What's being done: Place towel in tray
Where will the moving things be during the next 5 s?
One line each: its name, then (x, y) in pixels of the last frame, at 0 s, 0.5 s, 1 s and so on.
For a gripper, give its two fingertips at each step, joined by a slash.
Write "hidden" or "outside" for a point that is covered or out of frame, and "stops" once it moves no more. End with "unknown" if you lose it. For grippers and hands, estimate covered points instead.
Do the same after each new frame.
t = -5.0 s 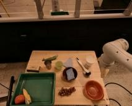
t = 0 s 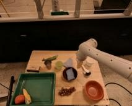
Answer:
robot's right gripper: (78, 68)/(76, 55) (76, 67)/(74, 54) (75, 67)/(73, 55) (74, 67)/(72, 55) (74, 67)/(72, 56) (74, 67)/(71, 56) (74, 65)/(70, 55) (75, 67)/(68, 58) (74, 69)/(66, 61) (72, 69)/(68, 64) (71, 66)/(70, 66)

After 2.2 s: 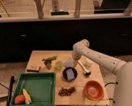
small gray towel: (68, 63) (68, 63) (68, 63) (68, 63) (68, 63) (68, 64) (69, 64) (67, 64) (65, 66) (62, 67) (60, 69)
robot's right gripper: (74, 67)/(72, 56) (74, 66)/(72, 55) (75, 66)/(69, 56) (74, 68)/(66, 59) (73, 69)/(67, 62) (71, 67)/(69, 65) (71, 66)/(70, 65) (71, 63)/(71, 63) (70, 60)/(70, 60) (68, 59)/(68, 58) (66, 61)/(65, 60)

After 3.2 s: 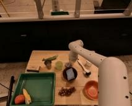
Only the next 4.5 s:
small gray towel: (69, 64) (66, 65) (64, 66) (61, 68) (59, 69) (56, 71) (54, 72) (52, 74) (49, 75) (47, 77)
robot's right gripper: (71, 65)/(70, 64) (71, 62)/(71, 61) (69, 60)/(69, 59) (67, 60)/(66, 59) (64, 62)/(63, 61) (60, 64)/(59, 64) (55, 67)/(55, 67) (52, 70)/(51, 70) (49, 73)/(48, 73) (48, 75)/(47, 75)

